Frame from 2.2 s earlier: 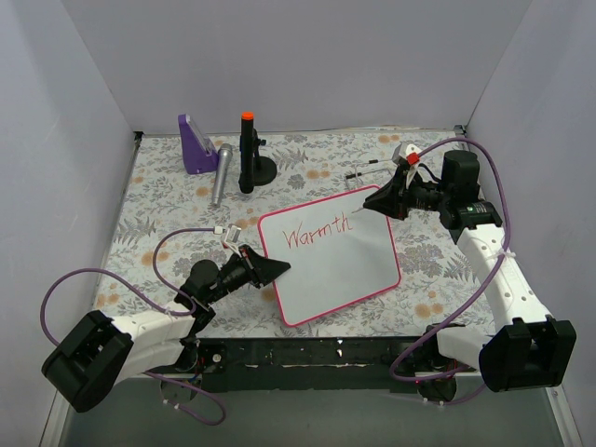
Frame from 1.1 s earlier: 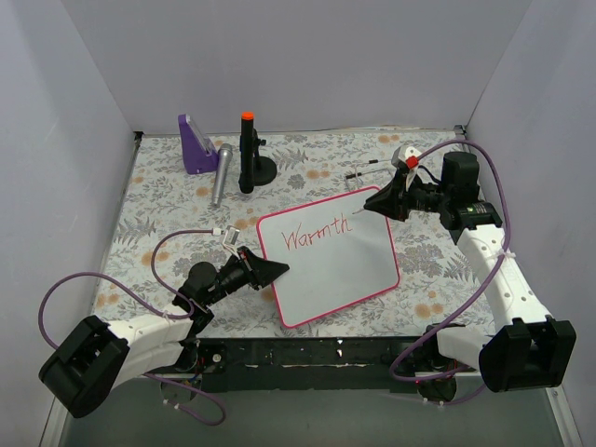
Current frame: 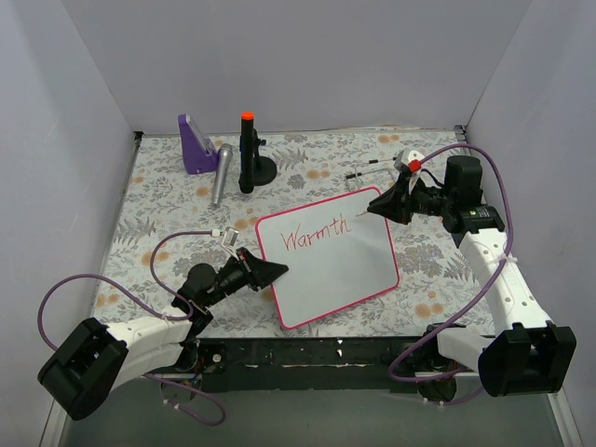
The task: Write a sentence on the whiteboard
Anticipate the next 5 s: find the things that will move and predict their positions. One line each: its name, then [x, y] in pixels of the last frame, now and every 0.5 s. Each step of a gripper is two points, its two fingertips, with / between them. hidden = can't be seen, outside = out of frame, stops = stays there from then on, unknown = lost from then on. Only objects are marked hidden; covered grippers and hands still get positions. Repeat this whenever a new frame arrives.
robot's right gripper: [368, 206]/[368, 204] [368, 206]/[369, 203] [370, 206]/[371, 203] [370, 209]/[371, 207] [371, 208]/[372, 206] [373, 208]/[374, 205] [377, 206]/[379, 204] [380, 200]/[381, 198] [371, 198]/[373, 197] [369, 195]/[371, 194] [370, 200]/[371, 199]

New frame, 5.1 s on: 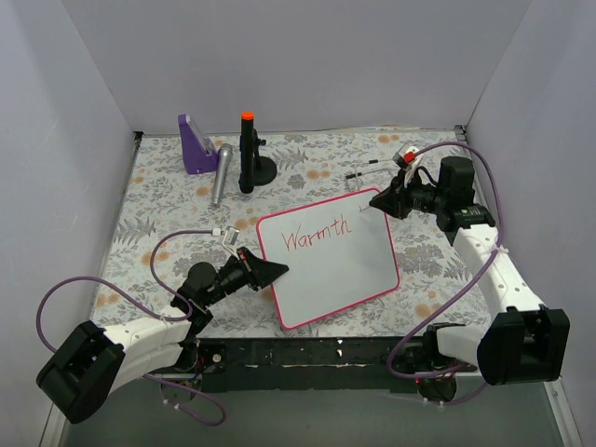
red-ink marker: [367, 207] [364, 211] [362, 214] [366, 212] [366, 224] [373, 207] [372, 209] [372, 220] [373, 215] [374, 210] [381, 213]
robot's right gripper: [370, 201]/[371, 199] [367, 205]/[368, 203] [366, 207]/[368, 205] [370, 206]/[371, 204] [368, 218]/[369, 216] [376, 201]/[377, 199] [374, 203]/[376, 201] [374, 214]/[375, 212] [373, 206]/[375, 204] [378, 203]/[379, 201] [383, 209]/[384, 208]

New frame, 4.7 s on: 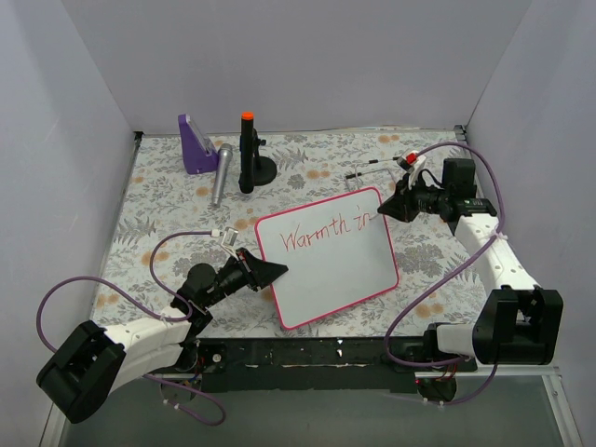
pink-framed whiteboard: [328, 255] [328, 255] [328, 255] [324, 252] [321, 250] stops
red-ink marker: [376, 215] [385, 211] [376, 210] [361, 220] [326, 255] [325, 263] [325, 263] [326, 264] [326, 264] [319, 268] [306, 272]
robot's right gripper: [378, 208]/[380, 206] [387, 204]/[389, 203] [379, 202]/[381, 200] [364, 211]/[364, 209] [325, 248]/[325, 246] [326, 256]/[326, 254] [326, 256]/[326, 254] [327, 258]/[326, 255] [327, 258]/[326, 255] [320, 260]/[320, 257] [306, 265]/[306, 262]

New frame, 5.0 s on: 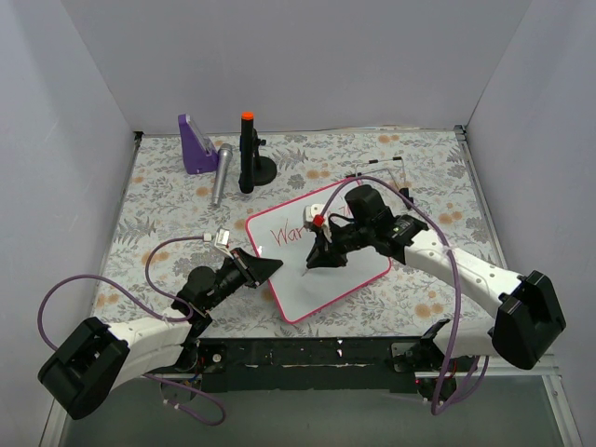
red-ink marker: [305, 272] [298, 259] [297, 259] [298, 262] [301, 263] [303, 259] [304, 253] [307, 261] [306, 273] [302, 267] [311, 257]
robot's right gripper: [306, 264]/[306, 261] [297, 251]/[297, 248] [296, 251]/[296, 248] [298, 255]/[298, 252] [299, 257]/[299, 254] [303, 251]/[303, 248] [303, 245]/[303, 242] [306, 255]/[307, 252] [305, 269]/[305, 267] [301, 255]/[301, 252] [315, 240]/[315, 238]

